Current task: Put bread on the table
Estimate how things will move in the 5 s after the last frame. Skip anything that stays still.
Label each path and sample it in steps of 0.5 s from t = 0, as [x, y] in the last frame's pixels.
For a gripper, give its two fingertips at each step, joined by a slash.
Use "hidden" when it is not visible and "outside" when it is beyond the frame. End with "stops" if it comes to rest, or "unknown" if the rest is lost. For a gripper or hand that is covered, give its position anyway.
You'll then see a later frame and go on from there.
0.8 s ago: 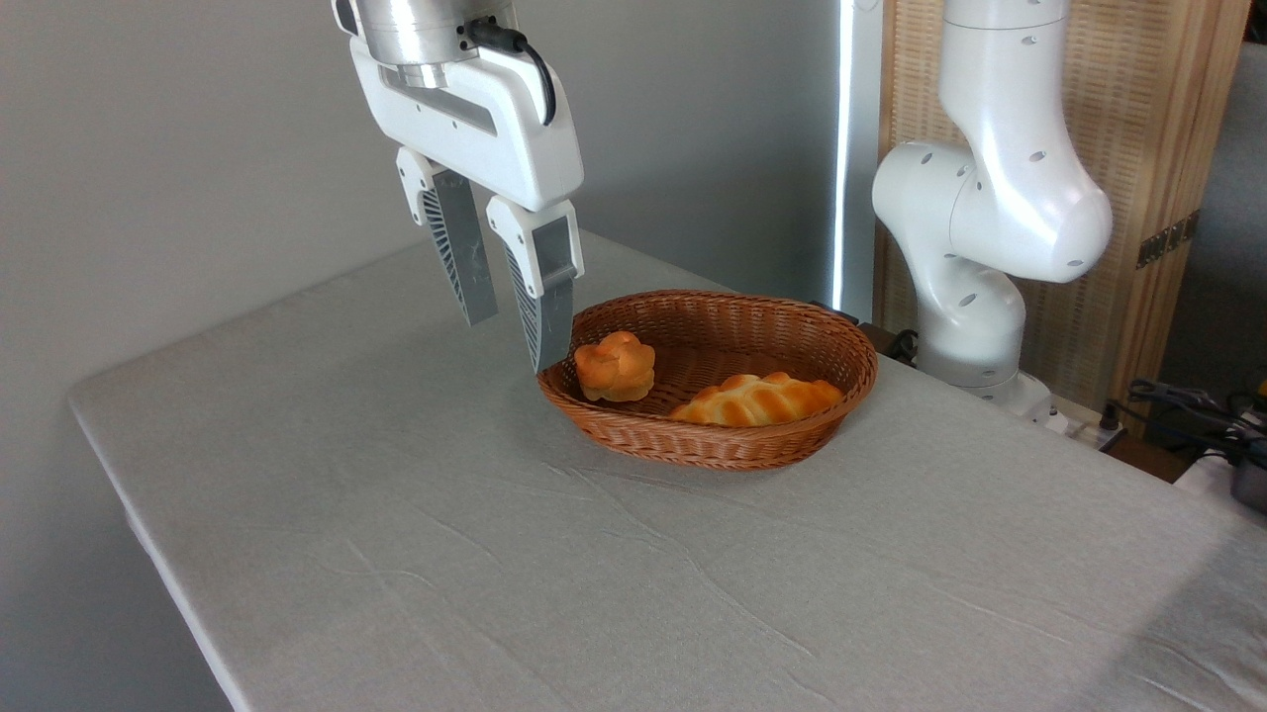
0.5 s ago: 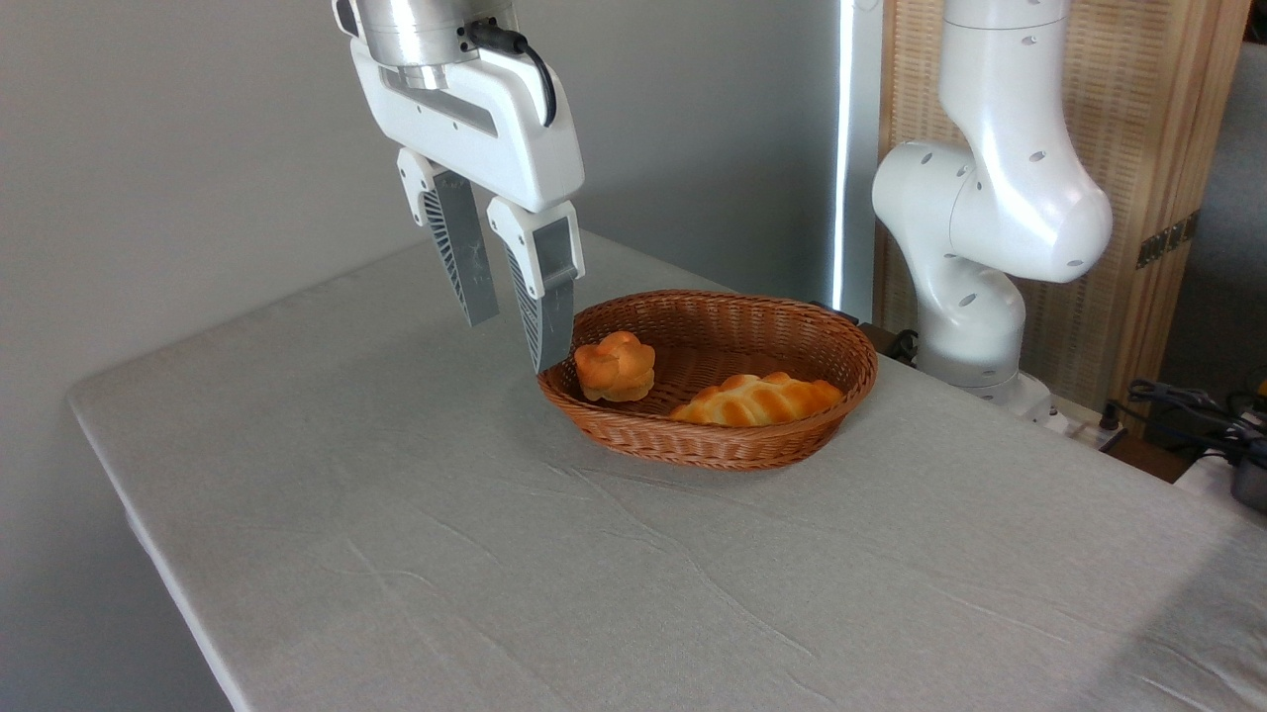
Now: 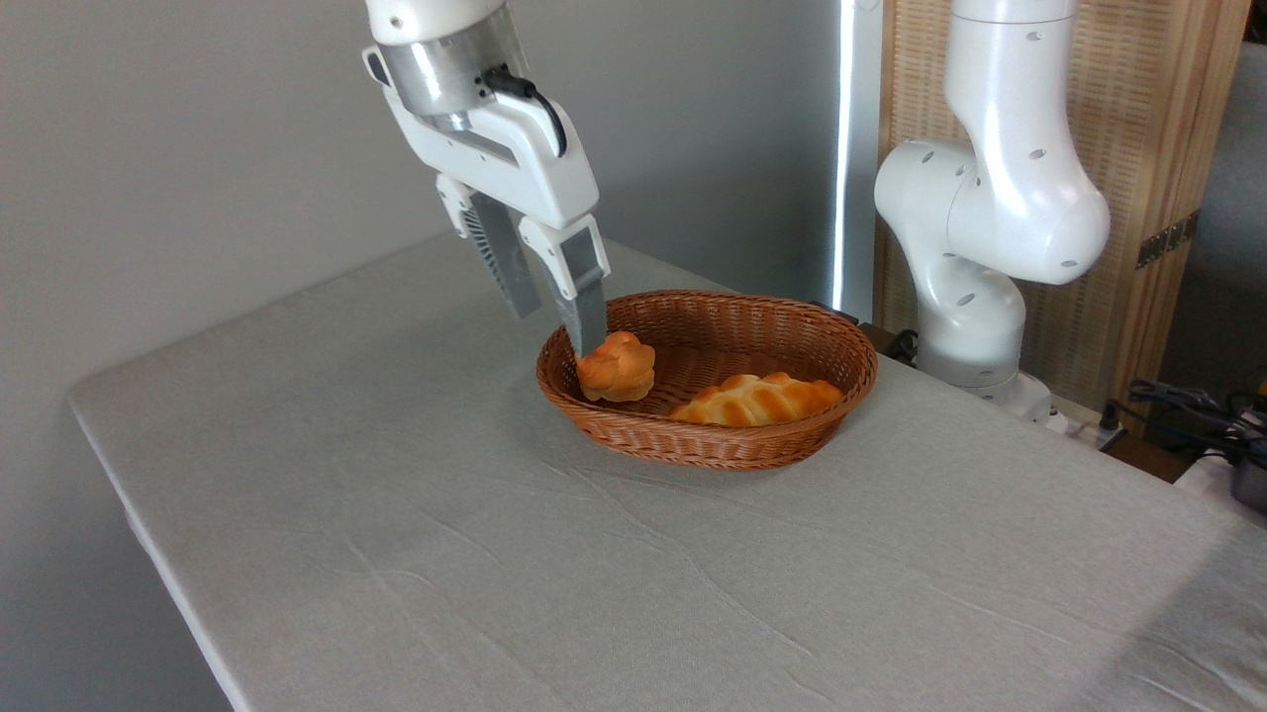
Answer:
flower-shaped bread bun: [616, 368] [616, 368] [616, 369] [617, 369] [621, 367] [625, 365] [583, 381] [472, 424] [423, 447] stops
robot gripper: [531, 314]/[596, 350] [568, 303]/[602, 342] [592, 322]/[617, 364] [608, 337]/[626, 376] [614, 343]/[627, 370] [620, 350]/[629, 365] [580, 370]/[585, 379] [471, 409]/[472, 420] [425, 418]/[425, 442] [417, 397]/[416, 443] [440, 352]/[473, 400]

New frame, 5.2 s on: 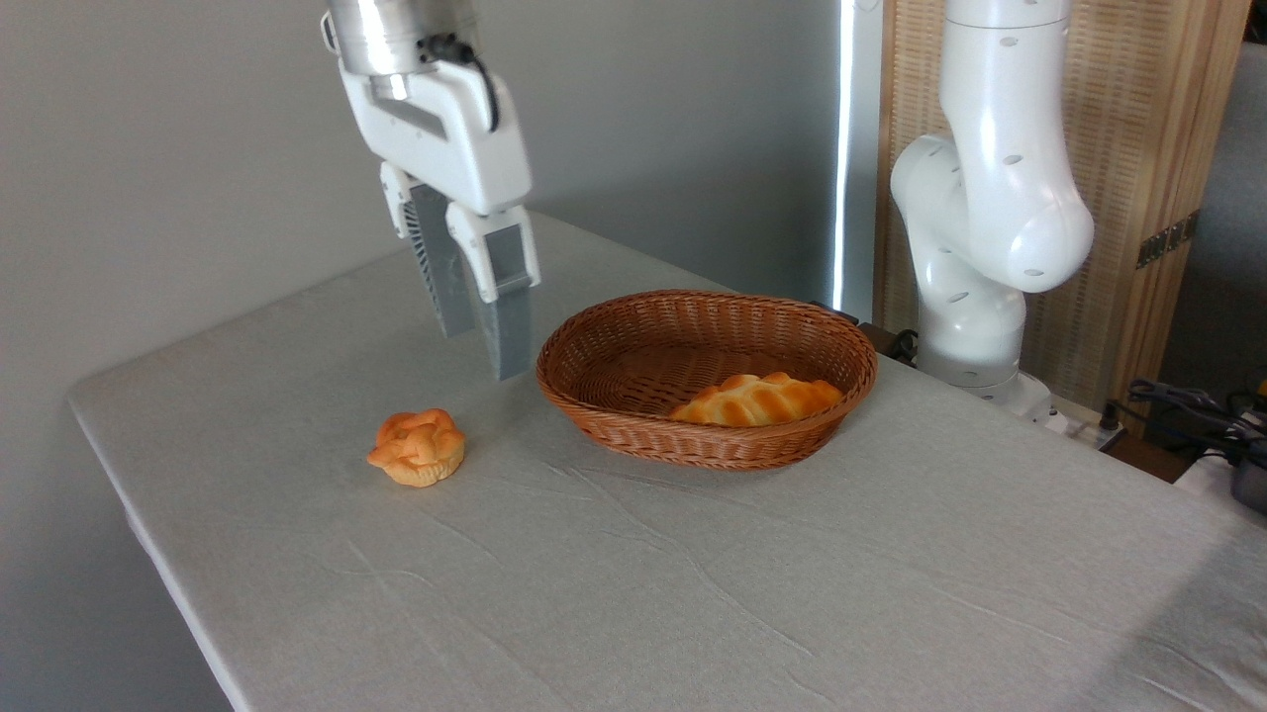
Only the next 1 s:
robot gripper: [459, 332]/[515, 374] [489, 334]/[562, 378] [467, 319]/[534, 361]

